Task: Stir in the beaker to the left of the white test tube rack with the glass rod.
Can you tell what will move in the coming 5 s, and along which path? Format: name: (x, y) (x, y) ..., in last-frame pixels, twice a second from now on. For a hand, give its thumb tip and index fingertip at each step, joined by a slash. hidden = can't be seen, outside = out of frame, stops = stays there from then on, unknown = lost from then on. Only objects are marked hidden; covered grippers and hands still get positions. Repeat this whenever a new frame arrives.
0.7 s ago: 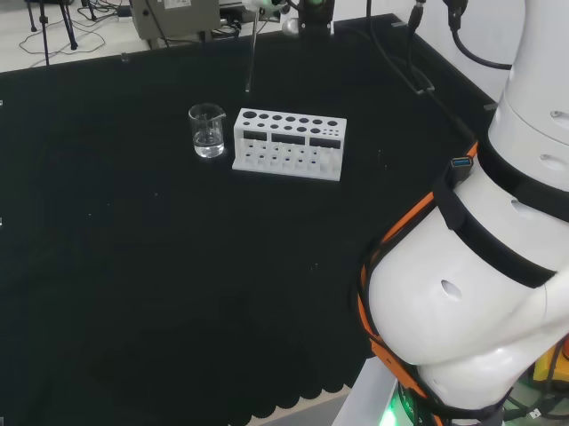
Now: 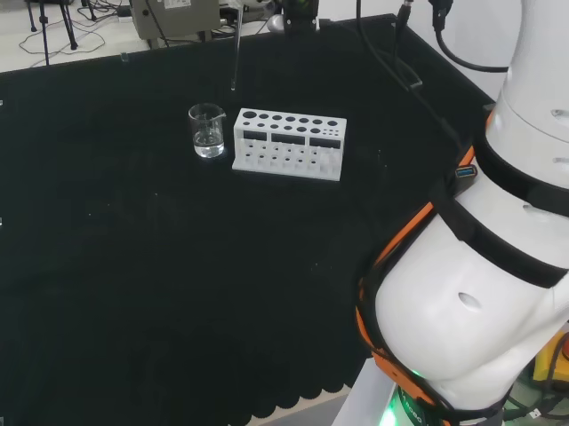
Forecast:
glass rod: (237, 42) (225, 45) (213, 49) (200, 52) (204, 59) (206, 67) (210, 74) (216, 80) (221, 86) (201, 92) (204, 86)
five-fingered robot hand: (245, 0)/(235, 0) (233, 3)/(222, 3) (220, 6)/(209, 7) (207, 9)/(196, 10) (211, 13)/(199, 15) (214, 19)/(202, 24) (219, 26)/(206, 32) (224, 34)/(213, 40) (230, 41)/(219, 48) (207, 48)/(195, 55) (210, 42)/(197, 49)

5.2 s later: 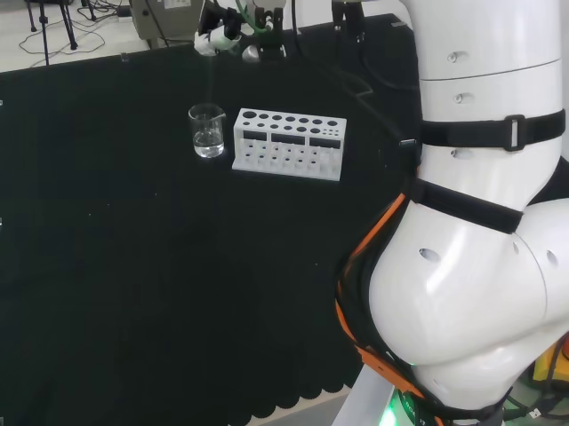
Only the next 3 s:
glass rod: (210, 85) (218, 87) (202, 90) (203, 87) (211, 87) (200, 92) (199, 87)
five-fingered robot hand: (216, 40)/(204, 47) (226, 42)/(214, 50) (209, 45)/(196, 52) (208, 41)/(197, 49) (217, 41)/(206, 49) (205, 48)/(194, 56) (203, 42)/(192, 50)

